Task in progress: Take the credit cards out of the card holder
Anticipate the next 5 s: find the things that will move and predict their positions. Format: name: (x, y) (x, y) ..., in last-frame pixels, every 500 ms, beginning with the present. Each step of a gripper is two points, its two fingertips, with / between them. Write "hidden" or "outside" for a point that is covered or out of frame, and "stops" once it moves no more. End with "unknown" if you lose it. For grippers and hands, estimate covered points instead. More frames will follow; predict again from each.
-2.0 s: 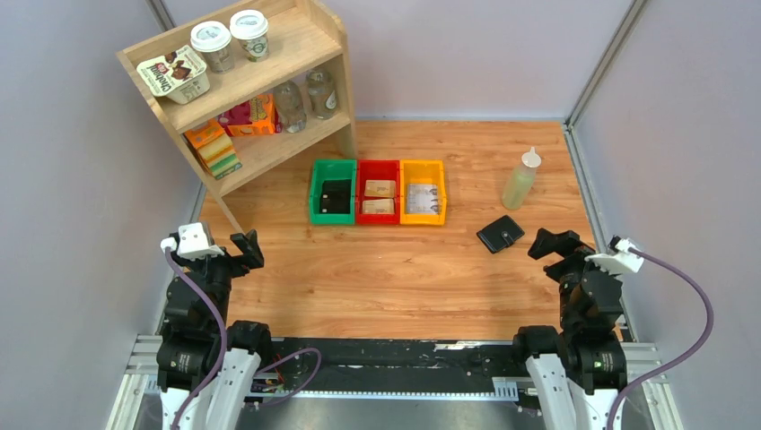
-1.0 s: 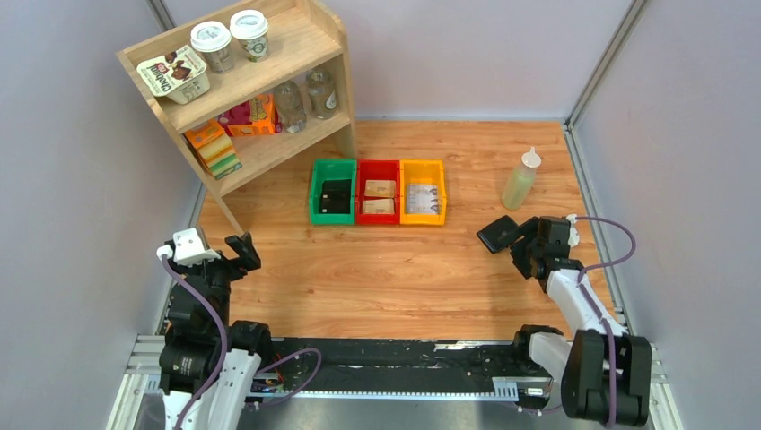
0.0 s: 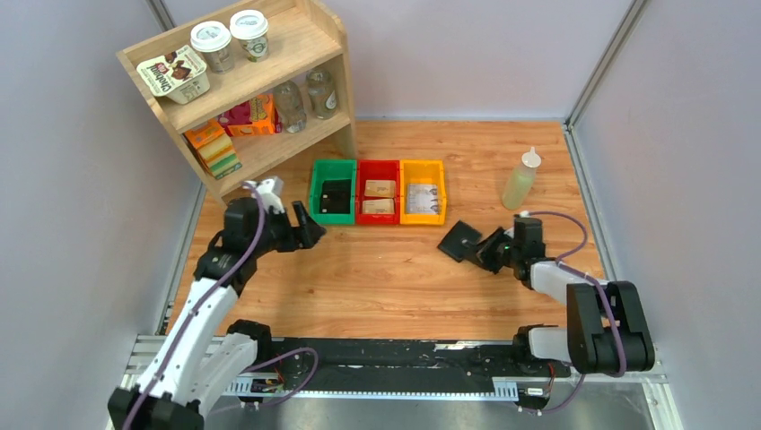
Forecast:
black card holder: (460, 241) (402, 282) (396, 285) (395, 286) (395, 286) (403, 284) (396, 280) (396, 277) (389, 275) stops
robot's left gripper: (300, 233)/(326, 230) (354, 263)/(378, 261) (356, 277)/(376, 272) (362, 282)/(380, 277) (376, 284)/(384, 282) (375, 285)/(376, 285) (372, 277)/(393, 274) (390, 276)/(390, 276) (382, 274)/(383, 274) (355, 277)/(378, 273) (341, 276)/(360, 275)
robot's right gripper: (462, 253)/(462, 253) (411, 293)/(411, 293) (394, 278)/(407, 277) (394, 286)/(406, 284) (397, 285)/(403, 284) (409, 284)/(412, 284) (401, 282)/(403, 282) (404, 280)/(404, 281) (418, 282)/(432, 287) (419, 280)/(445, 289) (412, 298)/(439, 302)

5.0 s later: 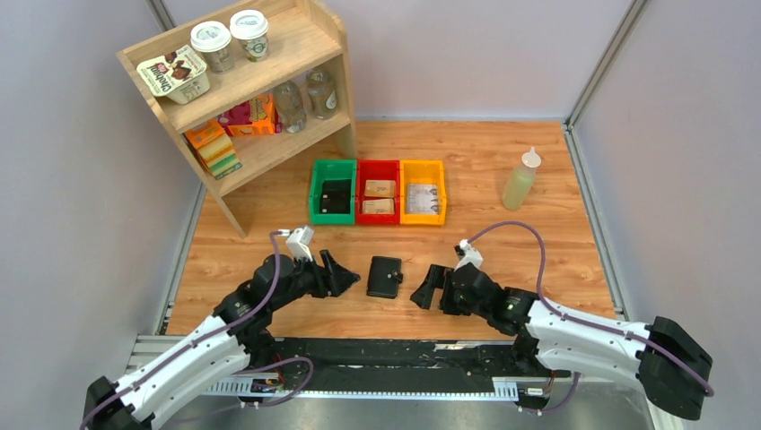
robot's left gripper: (341, 275)/(360, 275) (337, 271)/(357, 271) (319, 268)/(342, 266) (330, 272)/(353, 274) (358, 264)/(383, 270) (370, 260)/(397, 268) (371, 264)/(388, 270) (369, 259)/(376, 261) (348, 266)/(365, 268) (352, 265)/(365, 266) (337, 271)/(355, 271)
robot's right gripper: (412, 298)/(439, 302) (383, 274)/(414, 267) (393, 277)/(407, 274) (406, 280)/(406, 280) (401, 282)/(401, 282) (394, 283)/(394, 283) (395, 284)/(395, 284) (397, 281)/(397, 281) (400, 277)/(400, 277) (407, 280)/(407, 280) (409, 259)/(423, 259)

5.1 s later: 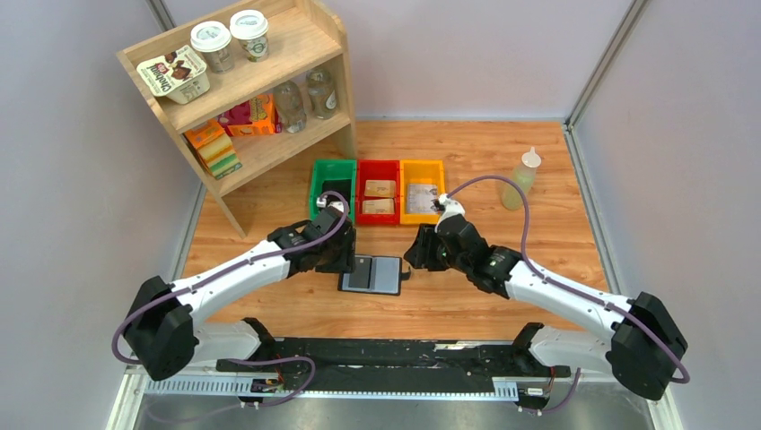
black credit card: (359, 272) (360, 272) (360, 272) (360, 272) (360, 272) (361, 272) (363, 272) (368, 272) (378, 273) (388, 273) (393, 252)
robot's left gripper: (337, 267)/(356, 267) (344, 265)/(354, 264) (343, 276)/(349, 275) (346, 277)/(348, 276) (347, 276)/(348, 276) (347, 278)/(349, 277) (349, 277)/(349, 277) (349, 277)/(349, 277) (348, 277)/(348, 277) (345, 272)/(348, 271) (355, 241)/(368, 250)
robot's right gripper: (405, 256)/(418, 256) (369, 261)/(378, 262) (364, 269)/(370, 272) (365, 270)/(369, 272) (362, 268)/(365, 269) (358, 270)/(362, 272) (362, 269)/(364, 270) (368, 269)/(368, 269) (379, 271)/(379, 271) (391, 275)/(391, 275) (396, 253)/(396, 253)

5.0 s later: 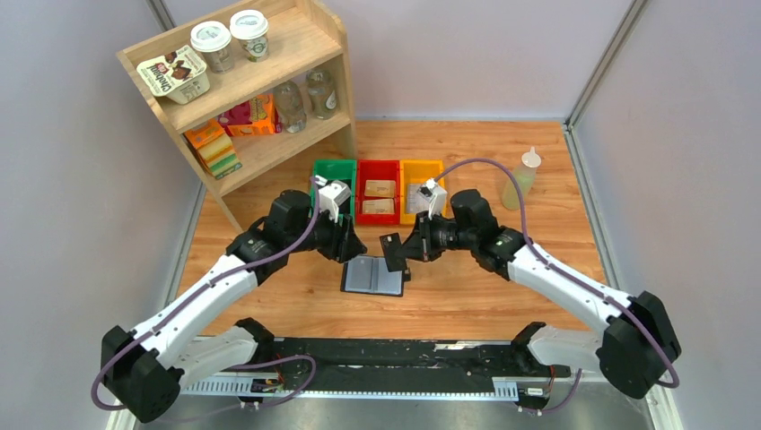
black credit card: (392, 252) (397, 260) (396, 265) (386, 256) (350, 218) (335, 197) stops
robot's left gripper: (354, 242)/(367, 250) (376, 244)/(377, 263) (386, 263)/(385, 270) (383, 258)/(383, 258) (337, 214)/(337, 214) (330, 193)/(330, 193) (331, 191)/(338, 189) (316, 192)/(330, 190) (330, 268)/(342, 265) (341, 271)/(351, 267) (344, 269)/(354, 266)
robot's right gripper: (396, 253)/(396, 253) (401, 261)/(401, 261) (399, 266)/(399, 266) (398, 264)/(400, 258) (402, 255)/(415, 242) (403, 255)/(419, 248) (403, 252)/(417, 247) (390, 261)/(405, 258) (361, 272)/(381, 264) (390, 284)/(410, 274) (400, 272)/(421, 261)

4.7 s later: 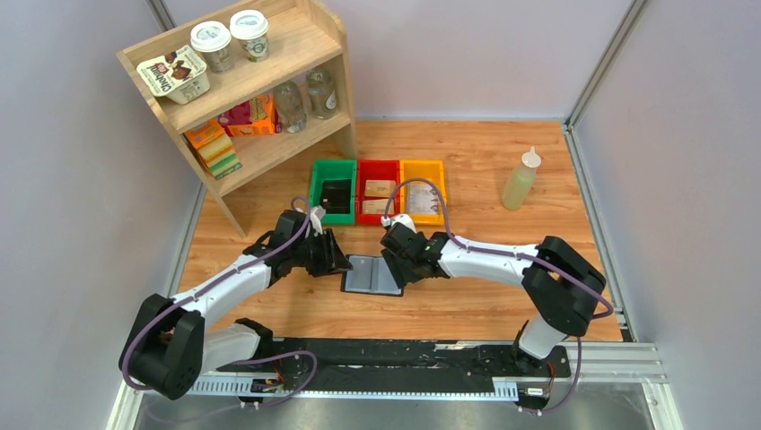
robot's left gripper: (342, 270)/(352, 266) (348, 273)/(358, 269) (350, 271)/(361, 268) (355, 273)/(365, 271) (347, 269)/(358, 267) (347, 272)/(359, 271) (356, 270)/(365, 269) (362, 268)/(368, 268) (369, 267)/(374, 266) (370, 269)/(375, 269) (363, 269)/(368, 268)
robot's right gripper: (401, 278)/(421, 268) (391, 268)/(412, 258) (384, 275)/(399, 270) (384, 276)/(397, 272) (384, 276)/(398, 272) (384, 276)/(397, 272) (384, 275)/(397, 272) (384, 274)/(398, 272) (386, 274)/(402, 272) (384, 262)/(400, 258) (377, 272)/(388, 273)

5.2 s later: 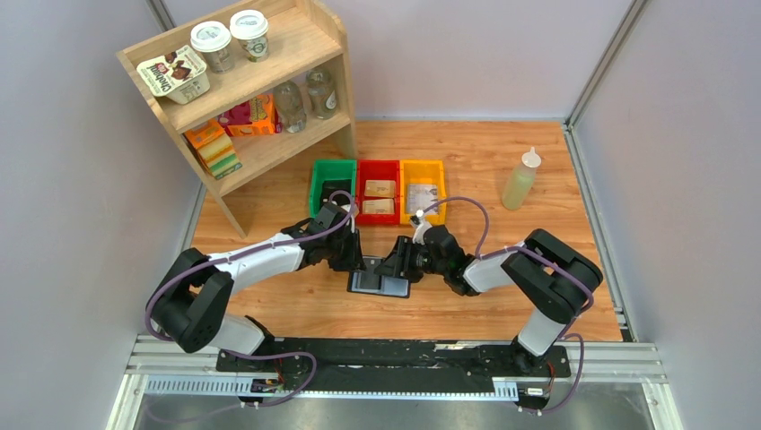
black credit card: (370, 274) (369, 274) (367, 274) (367, 274) (368, 272) (369, 269) (373, 269) (378, 270) (388, 270) (401, 262) (404, 249)
robot's left gripper: (361, 269)/(366, 269) (362, 272)/(366, 272) (356, 269)/(362, 269) (358, 270)/(358, 270) (360, 270)/(360, 270) (361, 272)/(361, 272) (360, 272)/(360, 272) (360, 274)/(360, 274) (361, 274)/(361, 274) (358, 248)/(372, 252) (384, 230)/(389, 246)
robot's right gripper: (375, 270)/(384, 272) (374, 273)/(380, 274) (373, 273)/(378, 275) (372, 273)/(377, 274) (371, 269)/(375, 270) (370, 270)/(373, 271) (365, 267)/(368, 269) (374, 268)/(375, 269) (388, 270)/(388, 270) (403, 259)/(403, 259) (402, 257)/(402, 257)

